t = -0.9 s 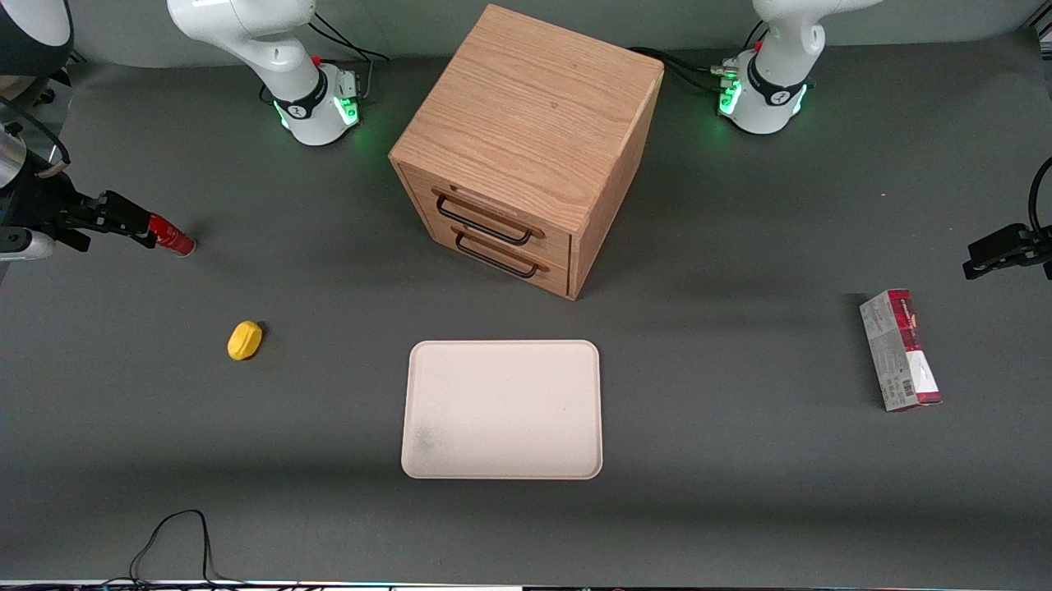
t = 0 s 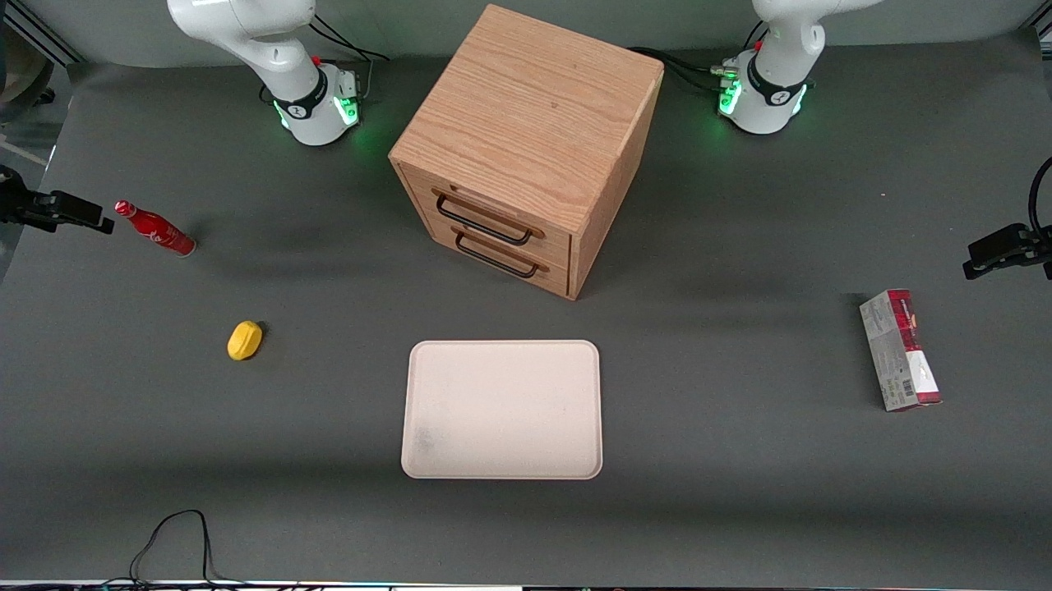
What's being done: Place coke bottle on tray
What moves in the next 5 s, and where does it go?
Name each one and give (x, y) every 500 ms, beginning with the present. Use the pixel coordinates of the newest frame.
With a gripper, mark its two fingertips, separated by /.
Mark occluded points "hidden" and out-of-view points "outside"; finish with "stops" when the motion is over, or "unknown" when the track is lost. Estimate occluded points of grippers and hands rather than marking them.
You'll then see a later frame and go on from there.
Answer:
red coke bottle: (158, 230) (158, 230) (158, 230) (158, 230) (157, 231) (150, 248) (144, 284) (172, 324) (317, 388) (401, 429) (414, 437)
gripper: (61, 228)/(113, 230) (95, 233)/(135, 232) (116, 224)/(153, 221) (118, 221)/(154, 217) (120, 215)/(144, 212) (124, 226)/(139, 225) (106, 261)/(125, 262) (131, 300)/(152, 302) (290, 368)/(309, 371) (382, 413)/(399, 415) (390, 419)/(412, 422)

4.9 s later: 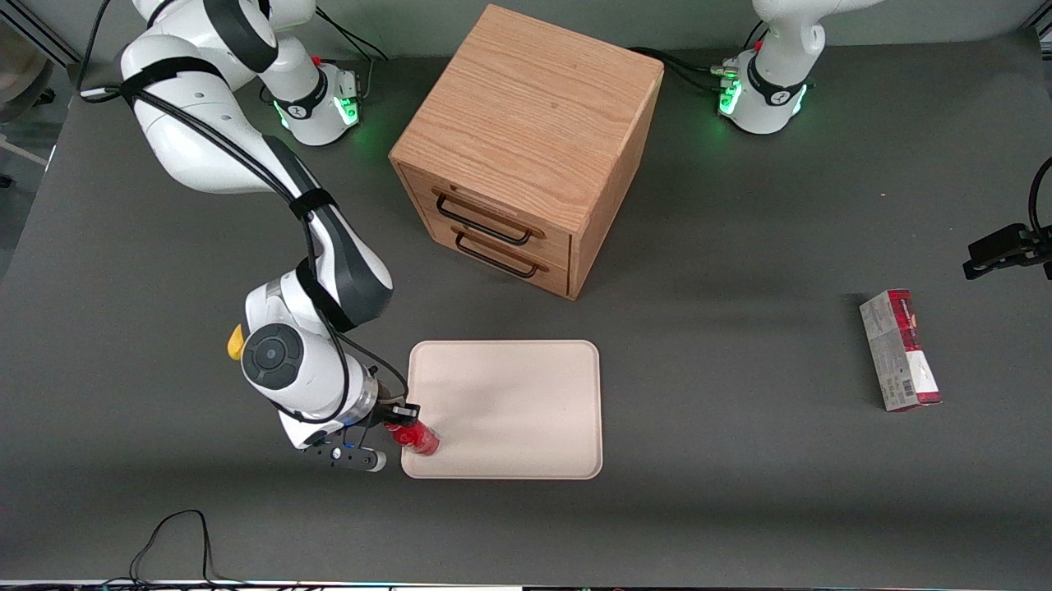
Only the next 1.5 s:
gripper: (391, 420)/(410, 422) (371, 420)/(419, 427) (268, 390)/(325, 389) (118, 279)/(179, 275)

